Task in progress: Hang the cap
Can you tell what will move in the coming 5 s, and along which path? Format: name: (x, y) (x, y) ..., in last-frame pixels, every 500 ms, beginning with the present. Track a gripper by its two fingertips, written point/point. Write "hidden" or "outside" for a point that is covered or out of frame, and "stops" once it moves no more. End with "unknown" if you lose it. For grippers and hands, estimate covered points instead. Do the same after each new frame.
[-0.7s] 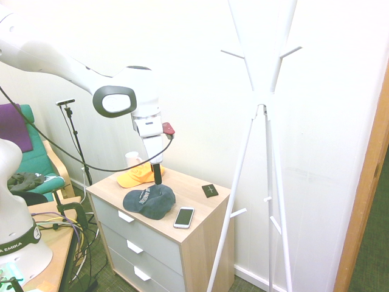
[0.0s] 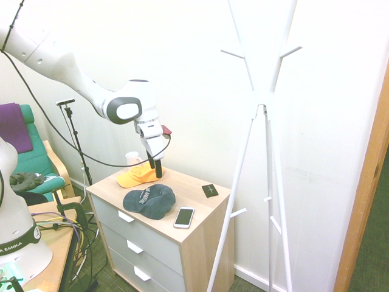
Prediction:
dark blue cap: (150, 201) (151, 202) (151, 202) (151, 202) (159, 193) (176, 172) (194, 145) (210, 92) (223, 53) (224, 68) (226, 82)
gripper: (160, 175)/(154, 167) (165, 191)/(158, 184) (171, 197)/(163, 190) (172, 196)/(166, 191) (170, 195)/(167, 193) (172, 174)/(172, 174) (188, 115)/(188, 115) (213, 36)/(213, 36) (214, 9)/(214, 9) (217, 38)/(217, 38) (215, 37)/(213, 44)

